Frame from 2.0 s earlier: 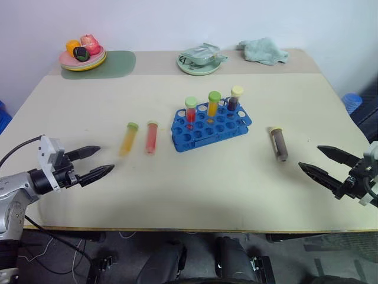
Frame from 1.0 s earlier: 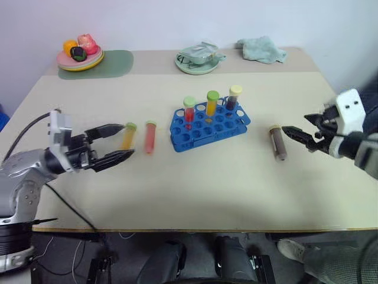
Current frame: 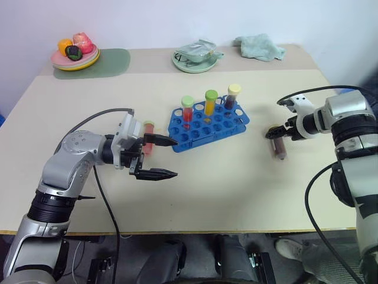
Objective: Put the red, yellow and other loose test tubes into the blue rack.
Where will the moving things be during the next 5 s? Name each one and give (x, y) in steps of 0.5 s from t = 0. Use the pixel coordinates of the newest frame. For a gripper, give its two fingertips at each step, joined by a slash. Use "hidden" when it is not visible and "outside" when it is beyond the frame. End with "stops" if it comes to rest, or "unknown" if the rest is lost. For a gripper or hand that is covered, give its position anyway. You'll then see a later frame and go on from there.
brown test tube with cream cap: (278, 143) (275, 140) (252, 116) (234, 89) (232, 94) (233, 98) (231, 102) (230, 107) (230, 111) stops
yellow test tube with green cap: hidden hidden (122, 140) (116, 143) stops
red test tube with pale green cap: (148, 138) (145, 138) (144, 138) (139, 140) stops
left gripper: (179, 143)/(178, 174) (180, 144)/(181, 175) (159, 138)/(167, 163) (157, 133)/(165, 156) (154, 131)/(164, 153) (151, 129)/(163, 151) (144, 122)/(159, 141) (138, 115)/(156, 130) (123, 102)/(146, 109) (109, 113)/(126, 109) (106, 125)/(119, 121)
right gripper: (269, 133)/(265, 137) (266, 131)/(263, 135) (247, 108)/(242, 111) (243, 78)/(228, 80) (240, 84)/(226, 85) (241, 89)/(227, 90) (241, 89)/(225, 93) (242, 89)/(222, 96) (247, 85)/(224, 97) (237, 99)/(226, 126) (229, 106)/(223, 137)

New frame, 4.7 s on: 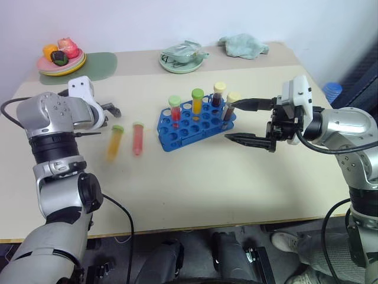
brown test tube with cream cap: (229, 110) (230, 110) (232, 110) (233, 111) (239, 112) stops
yellow test tube with green cap: (115, 143) (114, 142) (113, 142) (131, 130) (182, 109) (211, 106) (216, 109) (216, 113) (212, 119) stops
red test tube with pale green cap: (138, 138) (138, 138) (139, 138) (140, 138) (146, 137) (144, 137) (144, 137) (144, 137) hidden hidden (144, 137)
left gripper: (105, 121)/(119, 116) (108, 127)/(119, 124) (111, 134)/(119, 132) (129, 119)/(138, 121) (181, 93)/(192, 100) (212, 92)/(222, 98) (217, 96)/(227, 102) (217, 97)/(229, 104) (202, 67)/(226, 78) (162, 97)/(185, 101) (130, 123)/(153, 122)
right gripper: (230, 104)/(224, 135) (228, 107)/(222, 138) (226, 109)/(220, 140) (229, 113)/(221, 142) (243, 119)/(229, 144) (259, 128)/(239, 150) (262, 130)/(240, 149) (263, 130)/(241, 151) (262, 129)/(241, 150) (254, 126)/(235, 148) (248, 124)/(231, 146)

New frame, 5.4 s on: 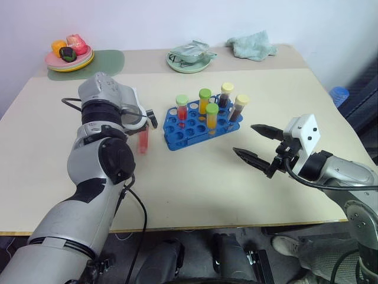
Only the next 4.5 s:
red test tube with pale green cap: (143, 137) (143, 137) (143, 137) (140, 125) (160, 105) (184, 108) (190, 113) (192, 115) (192, 116) (193, 119)
left gripper: (131, 130)/(156, 128) (131, 131)/(155, 128) (138, 134)/(148, 131) (135, 121)/(146, 119) (157, 93)/(169, 97) (181, 96)/(193, 102) (188, 102)/(199, 108) (189, 105)/(200, 111) (188, 106)/(199, 112) (190, 109)/(200, 117)
right gripper: (250, 126)/(233, 148) (251, 127)/(234, 150) (251, 135)/(236, 161) (252, 134)/(236, 160) (249, 131)/(234, 157) (256, 135)/(238, 159) (261, 137)/(242, 161) (264, 136)/(245, 159) stops

